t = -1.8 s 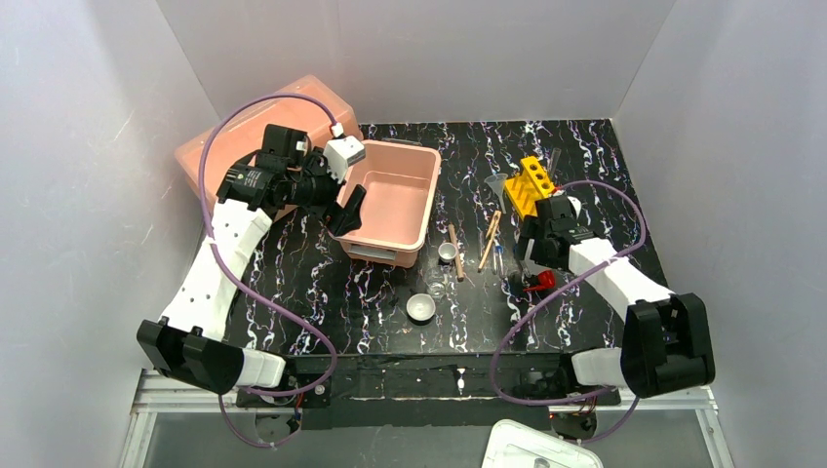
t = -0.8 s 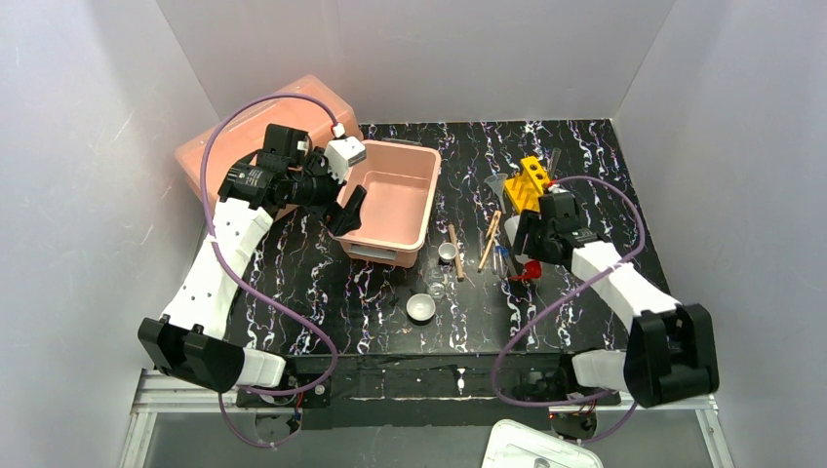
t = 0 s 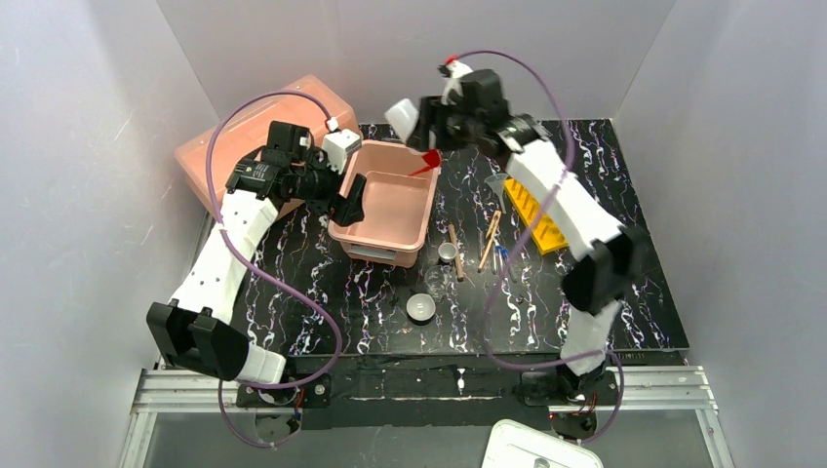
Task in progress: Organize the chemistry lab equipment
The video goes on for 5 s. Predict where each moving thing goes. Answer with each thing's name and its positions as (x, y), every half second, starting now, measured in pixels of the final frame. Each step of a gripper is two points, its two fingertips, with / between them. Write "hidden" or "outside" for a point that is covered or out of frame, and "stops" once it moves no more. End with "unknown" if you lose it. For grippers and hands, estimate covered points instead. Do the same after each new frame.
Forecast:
wash bottle with red cap: (413, 133) (390, 171) (399, 187) (398, 193) (395, 200) (393, 207) stops
glass test tube: (479, 243) (479, 243) (479, 243) (479, 243) hidden hidden hidden hidden hidden (457, 217) (436, 226)
robot's left gripper: (337, 195)/(364, 216) (325, 199)/(352, 220) (325, 199)/(351, 221) (324, 199)/(350, 221) (322, 197)/(349, 219) (322, 194)/(349, 216) (322, 195)/(348, 218) (322, 195)/(348, 218) (322, 195)/(349, 218) (338, 182)/(359, 215) (364, 197)/(363, 242)
robot's right gripper: (407, 142)/(431, 140) (383, 182)/(404, 179) (381, 182)/(411, 176) (389, 144)/(424, 136) (457, 222)/(478, 219) (466, 252)/(487, 250) (469, 240)/(487, 239) (469, 242)/(482, 242) (472, 245)/(477, 245) (461, 224)/(465, 224) (433, 236)/(435, 235)

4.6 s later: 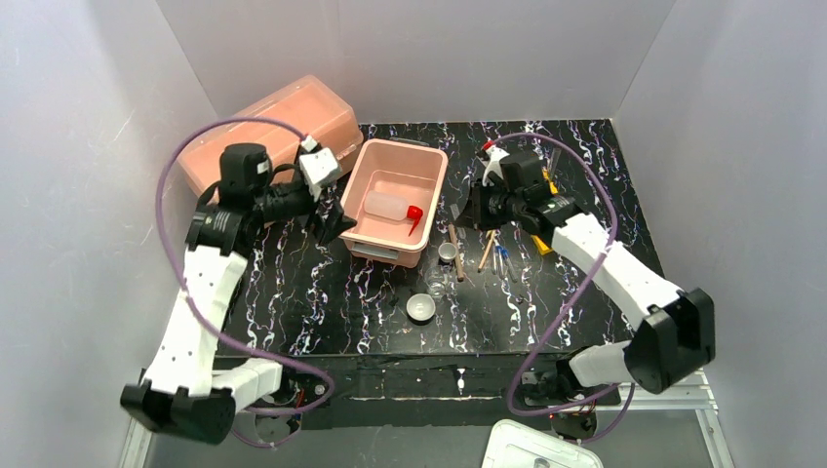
glass test tube: (457, 217) (433, 227) (412, 235) (401, 238) (399, 236) (399, 228) (397, 191) (404, 182) (403, 184) (407, 185) (415, 187)
robot's left gripper: (339, 183)/(358, 221) (371, 202)/(367, 244) (403, 218)/(393, 244) (402, 218)/(397, 231) (399, 220)/(398, 222) (398, 219)/(398, 222) (395, 193)/(396, 196) (405, 193)/(407, 195) (405, 193)/(407, 196) (395, 182)/(415, 208) (376, 190)/(405, 221)
robot's right gripper: (456, 222)/(460, 221) (430, 236)/(432, 235) (408, 237)/(410, 238) (397, 232)/(398, 234) (394, 230)/(395, 232) (388, 205)/(405, 213) (430, 184)/(450, 168) (412, 184)/(428, 168) (392, 182)/(404, 172) (392, 178)/(396, 175) (456, 179)/(461, 177)

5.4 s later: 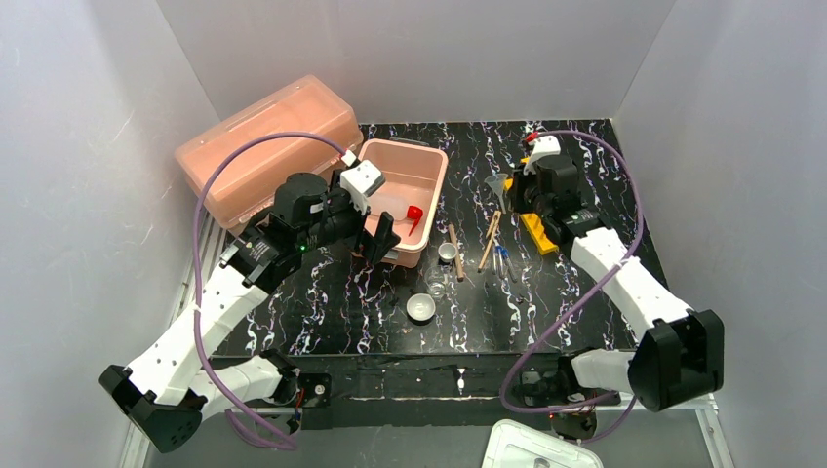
robot's right gripper: (510, 190)/(517, 190) (520, 181)/(527, 180) (524, 166)/(530, 166) (525, 167)/(531, 167) (526, 167)/(532, 167) (526, 172)/(532, 172) (526, 170)/(532, 171) (528, 165)/(534, 165) (526, 167)/(532, 168) (526, 173)/(532, 174) (519, 180)/(538, 182)

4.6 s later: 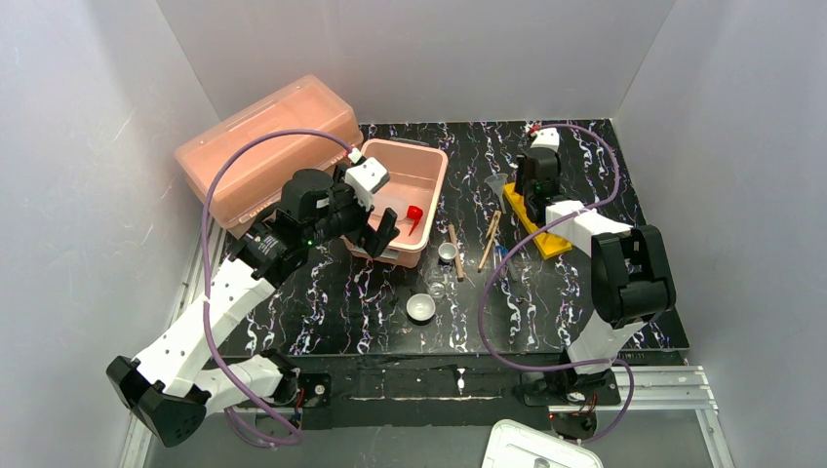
clear plastic funnel: (498, 187) (498, 187) (498, 187) (498, 187) (498, 187) (498, 187) (498, 187) (494, 191) (494, 191) (474, 170) (421, 164)
robot's left gripper: (372, 200)/(400, 231) (369, 197)/(398, 227) (363, 194)/(393, 223) (361, 193)/(391, 221) (358, 193)/(388, 221) (357, 192)/(386, 220) (357, 192)/(386, 220) (357, 193)/(387, 220) (359, 193)/(387, 221) (354, 190)/(384, 218) (337, 188)/(370, 213)
robot's right gripper: (526, 174)/(531, 175) (517, 181)/(539, 183) (494, 165)/(511, 166) (478, 169)/(499, 170) (484, 171)/(508, 173) (486, 183)/(510, 185) (483, 193)/(504, 195) (488, 197)/(496, 198) (486, 200)/(492, 201) (475, 182)/(480, 183) (430, 180)/(435, 180)

